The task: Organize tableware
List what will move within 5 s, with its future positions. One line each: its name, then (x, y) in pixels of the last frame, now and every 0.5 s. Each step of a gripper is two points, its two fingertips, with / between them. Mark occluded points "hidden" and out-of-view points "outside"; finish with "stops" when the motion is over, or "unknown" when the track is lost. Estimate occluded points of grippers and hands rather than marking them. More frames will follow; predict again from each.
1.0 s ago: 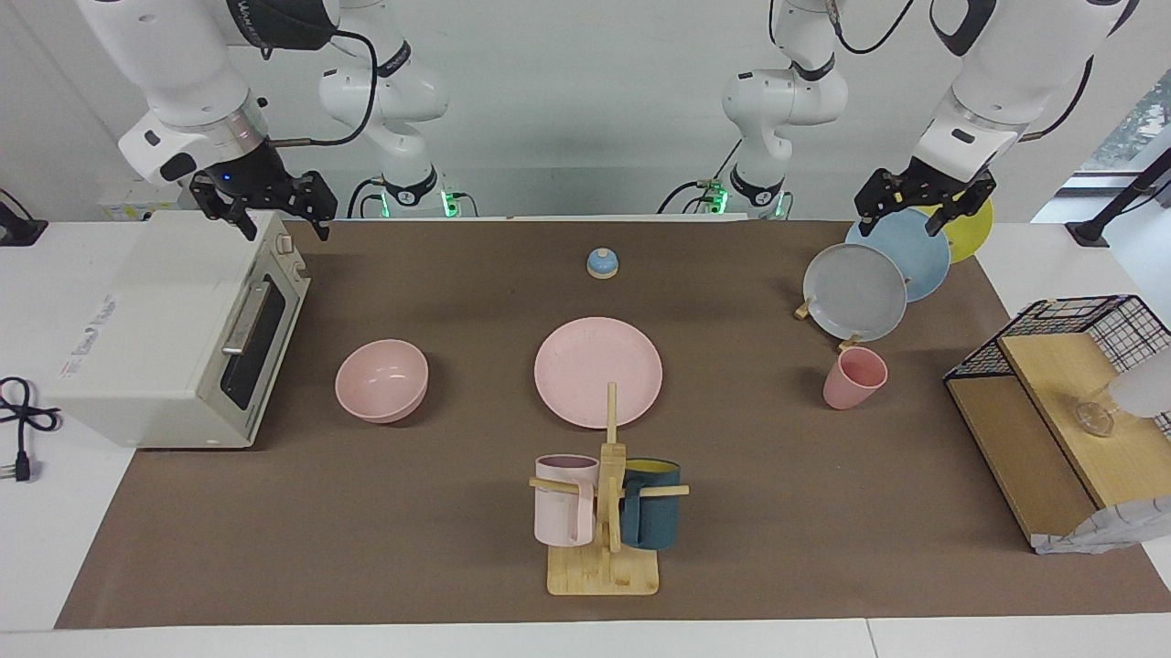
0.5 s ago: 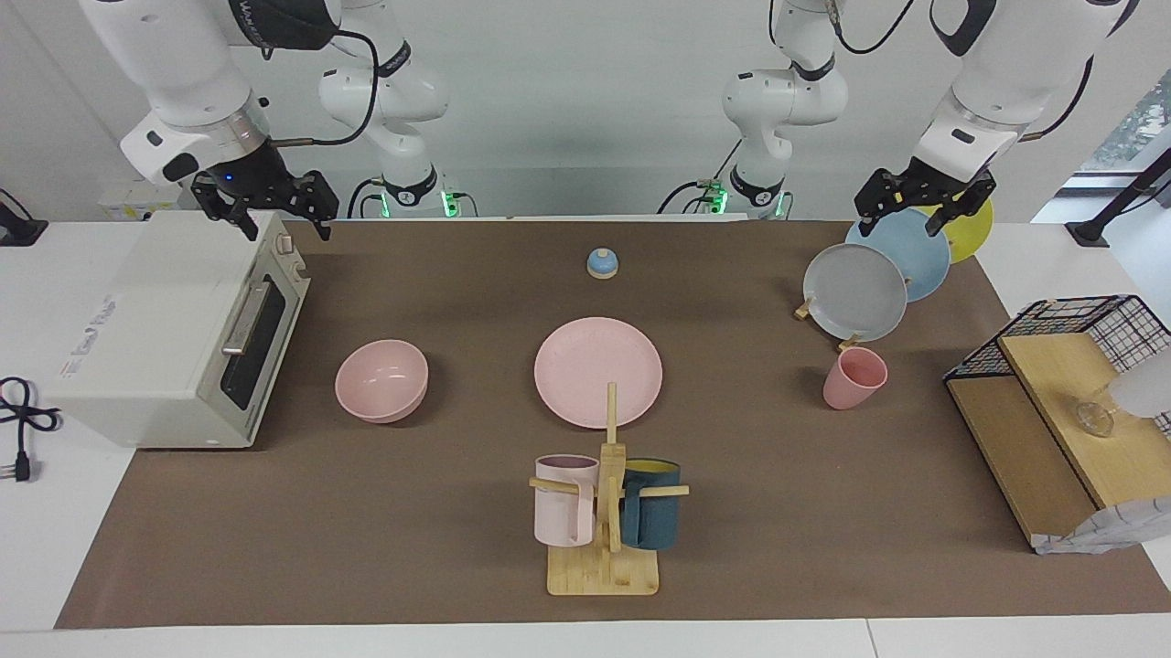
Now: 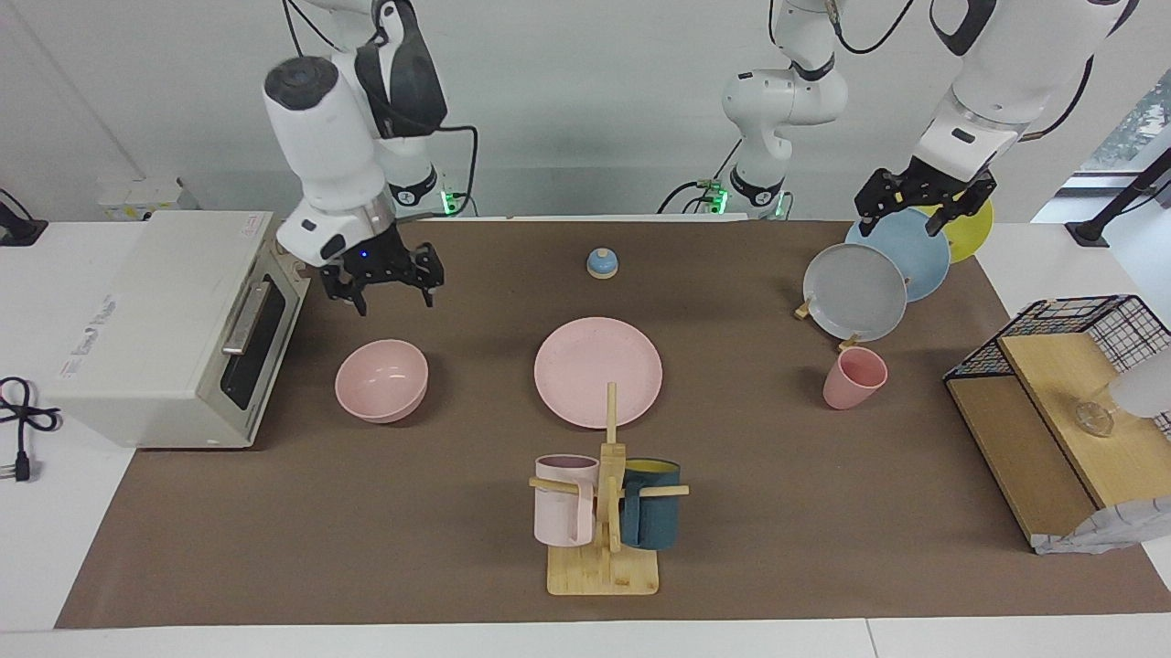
pink bowl: (381, 380) (381, 380) (382, 383) (396, 388) (470, 353) (523, 353) (577, 353) (602, 353) stops
pink cup: (854, 378) (854, 378) (854, 378) (854, 378) (854, 378) (854, 378) (854, 378) (862, 380) (823, 359) (727, 318) (633, 323)
robot's left gripper: (869, 232)/(931, 231) (870, 240)/(931, 238) (869, 240)/(930, 239) (867, 260)/(927, 258) (846, 355)/(900, 351) (823, 381)/(871, 373) (826, 384)/(857, 379) (842, 383)/(844, 383) (855, 362)/(857, 362) (700, 315)/(703, 314) (599, 327)/(601, 326)
robot's right gripper: (369, 314)/(429, 306) (410, 380)/(462, 372) (412, 389)/(452, 383) (432, 385)/(435, 384) (539, 346)/(541, 345) (633, 349)/(635, 349) (638, 358)/(640, 358) (628, 360)/(646, 360) (588, 344)/(643, 344) (354, 275)/(424, 275) (317, 254)/(382, 256)

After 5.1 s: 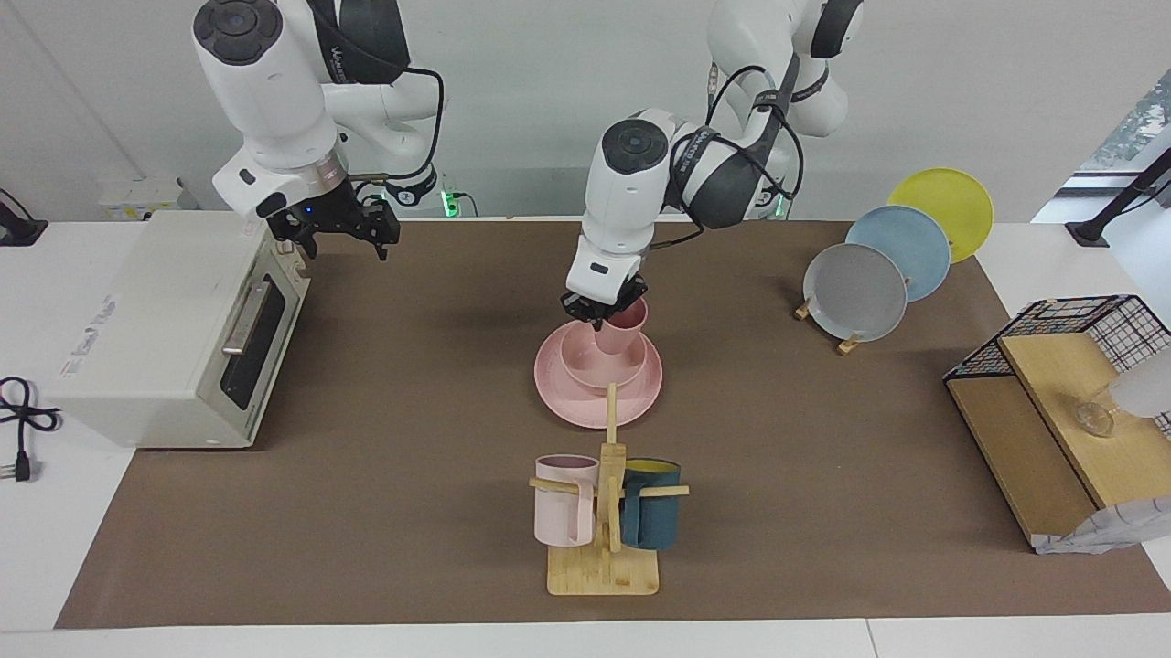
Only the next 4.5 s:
pink cup: (620, 324) (614, 331) (609, 339) stops
robot's left gripper: (595, 329)/(598, 328) (589, 335)/(592, 335) (584, 346)/(586, 345) (571, 348)/(595, 340) (572, 335)/(620, 318) (703, 272)/(756, 257) (881, 230)/(939, 227) (867, 231)/(924, 230) (871, 217)/(928, 216) (878, 221)/(937, 219)
robot's right gripper: (315, 253)/(380, 256) (286, 255)/(351, 256) (267, 260)/(332, 264) (259, 261)/(324, 263) stops

